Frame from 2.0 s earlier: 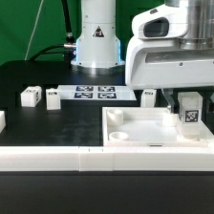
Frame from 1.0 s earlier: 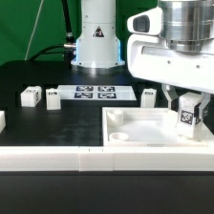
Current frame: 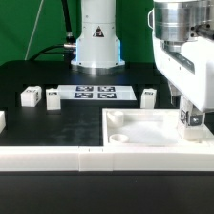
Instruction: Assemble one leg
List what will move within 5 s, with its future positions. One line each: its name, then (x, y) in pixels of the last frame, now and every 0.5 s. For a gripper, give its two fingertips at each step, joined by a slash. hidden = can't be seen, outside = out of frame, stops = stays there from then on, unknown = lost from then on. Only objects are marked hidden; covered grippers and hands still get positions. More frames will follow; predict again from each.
gripper: (180, 107)/(192, 121) (174, 109)/(208, 120) (177, 111)/outside (178, 114)/outside (186, 114)/(206, 114) (182, 115)/(201, 116) (185, 113)/(200, 119) (191, 112)/(199, 120) (185, 108)/(208, 123) (178, 112)/outside (171, 117)/outside

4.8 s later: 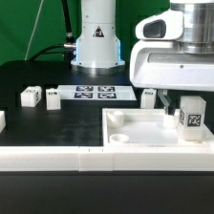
gripper: (175, 114)/outside (175, 118)/(210, 117) (182, 117)/(202, 117) (181, 116)/(198, 120) (183, 115)/(194, 121) (185, 114)/(191, 122) (180, 110)/(205, 125) (174, 113)/outside (172, 115)/outside (181, 116)/(203, 116) (181, 116)/(200, 118)

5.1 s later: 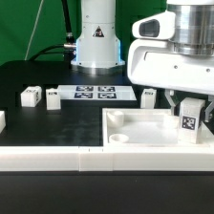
gripper: (182, 115)/(201, 118) (185, 114)/(198, 120) (187, 113)/(193, 121) (184, 110)/(197, 125) (175, 111)/(211, 122) (173, 114)/outside (173, 116)/(211, 117) (182, 116)/(201, 117) (181, 115)/(199, 119) (183, 114)/(193, 120) (186, 113)/(189, 120)

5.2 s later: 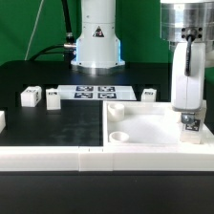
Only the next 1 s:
white square tabletop: (154, 125) (153, 127) (152, 129)
gripper: (189, 112)/(189, 119) (189, 111)/(188, 119) (191, 108)/(190, 123)

